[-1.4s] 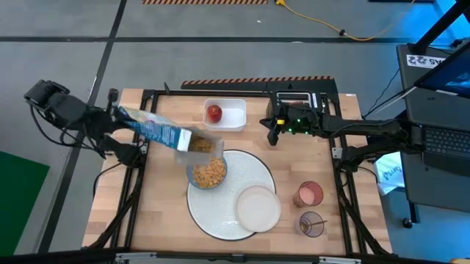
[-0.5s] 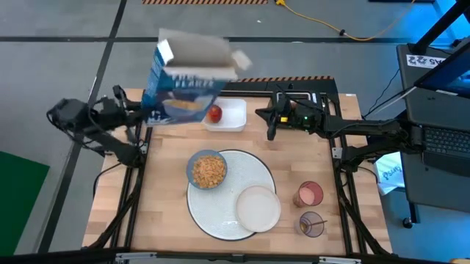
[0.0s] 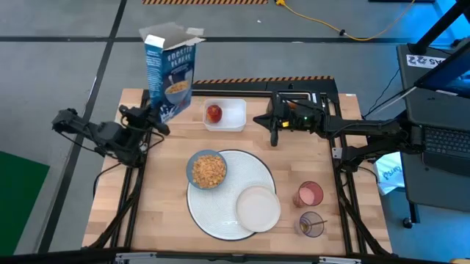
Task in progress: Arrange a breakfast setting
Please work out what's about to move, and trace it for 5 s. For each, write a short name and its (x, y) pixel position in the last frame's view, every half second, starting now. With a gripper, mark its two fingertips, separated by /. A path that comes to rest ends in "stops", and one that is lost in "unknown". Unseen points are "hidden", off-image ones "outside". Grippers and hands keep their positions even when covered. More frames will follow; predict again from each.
blue cereal box: (171, 78) (171, 79) (172, 81) (172, 83) (177, 94) (176, 100) stops
robot's left gripper: (157, 100)/(160, 101) (166, 99)/(169, 100) (168, 99)/(171, 99) (167, 105)/(170, 106) (175, 118)/(178, 118) (176, 127)/(179, 127) (175, 129)/(182, 132) (171, 129)/(179, 133) (144, 123)/(153, 123) (140, 113)/(144, 111) (146, 107)/(149, 105)
robot's right gripper: (253, 119)/(253, 118) (252, 124)/(253, 122) (252, 126)/(252, 124) (252, 126)/(253, 125) (253, 124)/(253, 123) (253, 125)/(253, 124) (253, 122)/(253, 121) (250, 118)/(250, 117) (212, 107)/(212, 106) (194, 88)/(194, 87) (191, 84)/(191, 84)

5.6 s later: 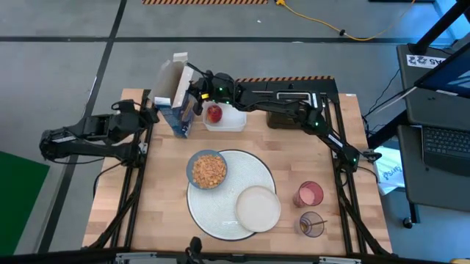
robot's left gripper: (155, 109)/(158, 108) (156, 111)/(159, 111) (150, 103)/(152, 102) (165, 93)/(165, 96) (188, 95)/(188, 100) (192, 85)/(192, 90) (190, 74)/(190, 76) (195, 73)/(195, 75) stops
robot's right gripper: (185, 87)/(185, 87) (187, 90)/(187, 90) (206, 89)/(206, 89) (232, 87)/(232, 87) (245, 125)/(245, 125) (275, 112)/(275, 112) (296, 96)/(298, 90) (296, 105)/(296, 99) (297, 105)/(297, 102) (301, 94)/(301, 93) (294, 96)/(294, 96)

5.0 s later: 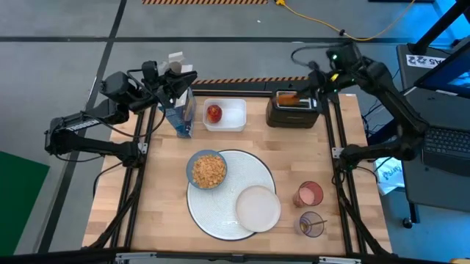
bagel half: (289, 100) (272, 158) (264, 202) (264, 207) (263, 211) (263, 214) stops
robot's left gripper: (196, 73)/(196, 76) (196, 73)/(196, 76) (197, 78)/(197, 81) (199, 86)/(197, 90) (199, 89)/(197, 92) (199, 89)/(197, 92) (199, 89)/(197, 92) (199, 89)/(197, 92) (199, 89)/(197, 92) (196, 88)/(194, 92) (192, 80)/(191, 84)
robot's right gripper: (294, 96)/(294, 96) (279, 153)/(279, 153) (271, 199)/(270, 199) (265, 208)/(265, 208) (265, 210)/(265, 209) (267, 212)/(267, 211) (269, 214)/(268, 213) (268, 215)/(266, 210) (269, 218)/(265, 211) (261, 207)/(258, 200) (232, 131)/(231, 124)

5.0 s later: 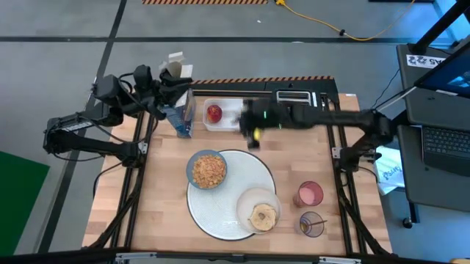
robot's left gripper: (192, 80)/(191, 84) (178, 69)/(178, 72) (175, 62)/(175, 64) (179, 63)/(179, 64) (186, 65)/(187, 66) (187, 66)/(187, 67) (187, 66)/(187, 67) (188, 67)/(188, 68) (189, 68)/(189, 70) (190, 70)/(189, 72) (190, 72)/(190, 74)
robot's right gripper: (232, 131)/(231, 124) (217, 105)/(217, 96) (208, 115)/(208, 99) (209, 117)/(210, 100) (210, 112)/(211, 97) (214, 115)/(212, 102) stops

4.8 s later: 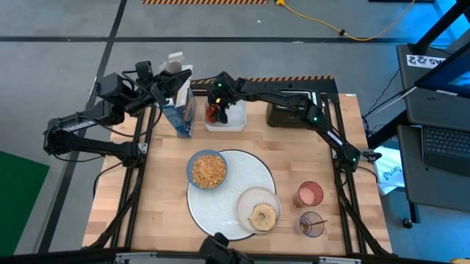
red apple: (213, 113) (213, 113) (213, 112) (213, 112) (213, 112) (214, 113) (214, 113) (214, 112) (216, 109) (217, 107) (224, 106)
robot's right gripper: (209, 116)/(209, 103) (211, 116)/(211, 104) (211, 115)/(210, 104) (211, 114)/(210, 106) (209, 115)/(209, 100) (212, 119)/(211, 105) (212, 119)/(211, 106) (212, 119)/(211, 106) (211, 112)/(210, 98) (215, 114)/(213, 101) (221, 112)/(219, 98)

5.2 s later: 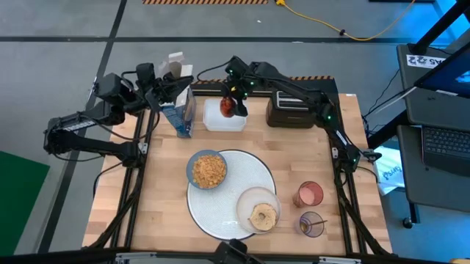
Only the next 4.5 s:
red apple: (228, 107) (242, 117) (246, 143) (256, 153) (252, 175) (249, 190) (248, 195) (248, 198) (250, 199) (253, 201)
robot's left gripper: (192, 78)/(191, 81) (193, 83)/(191, 87) (193, 86)/(191, 90) (194, 92)/(191, 97) (196, 100)/(193, 104) stops
robot's right gripper: (226, 112)/(224, 99) (240, 122)/(236, 110) (245, 148)/(240, 136) (254, 158)/(254, 144) (248, 189)/(247, 172) (248, 201)/(244, 184) (248, 204)/(243, 188) (247, 208)/(241, 192) (249, 210)/(243, 193) (253, 211)/(247, 192)

